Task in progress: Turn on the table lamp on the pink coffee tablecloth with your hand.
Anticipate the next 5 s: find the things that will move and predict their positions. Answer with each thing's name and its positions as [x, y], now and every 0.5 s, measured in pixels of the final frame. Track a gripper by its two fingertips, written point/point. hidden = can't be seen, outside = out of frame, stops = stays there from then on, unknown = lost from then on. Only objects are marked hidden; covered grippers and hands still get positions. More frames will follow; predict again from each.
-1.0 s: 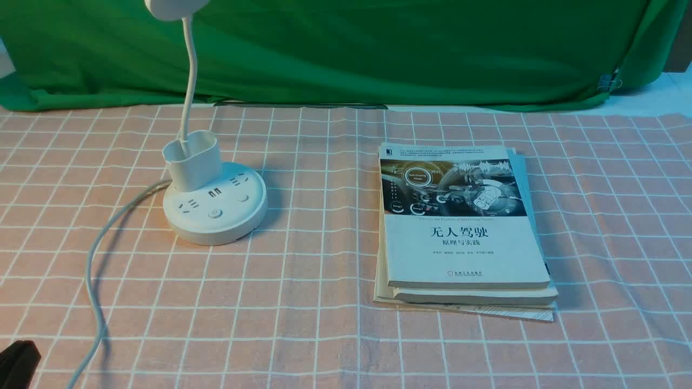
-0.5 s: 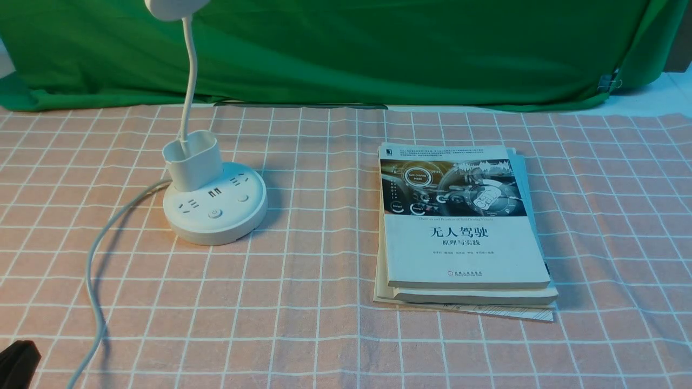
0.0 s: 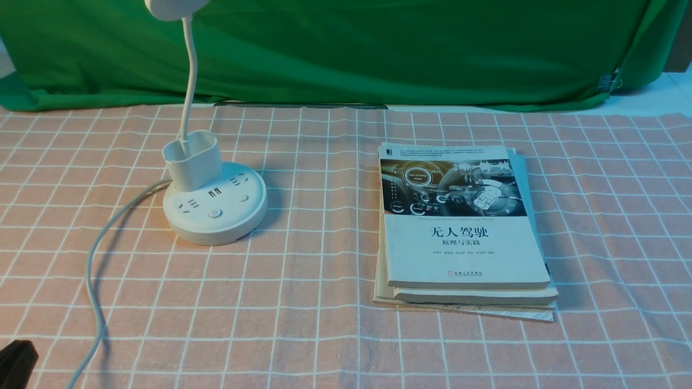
robot's left gripper: [10, 346]/[10, 346] outside outside [71, 155]/[71, 155] [223, 183]/[223, 183] [242, 195]/[243, 195] [246, 198]/[247, 198] [242, 198]/[242, 198] [189, 220]/[189, 220] [74, 243]/[74, 243] [66, 280]/[67, 280]

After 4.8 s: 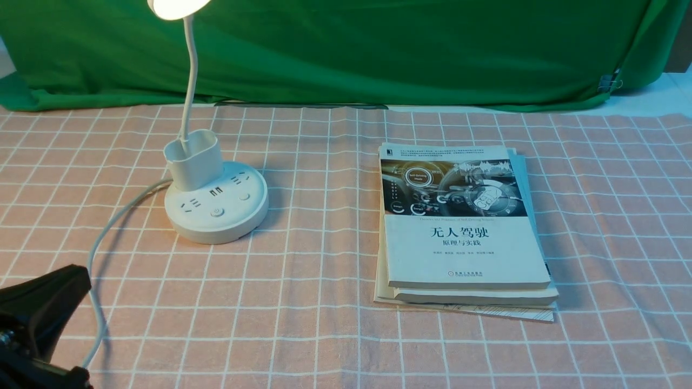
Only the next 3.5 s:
robot's left gripper: [74, 270]/[74, 271] [13, 286]/[13, 286] outside stops

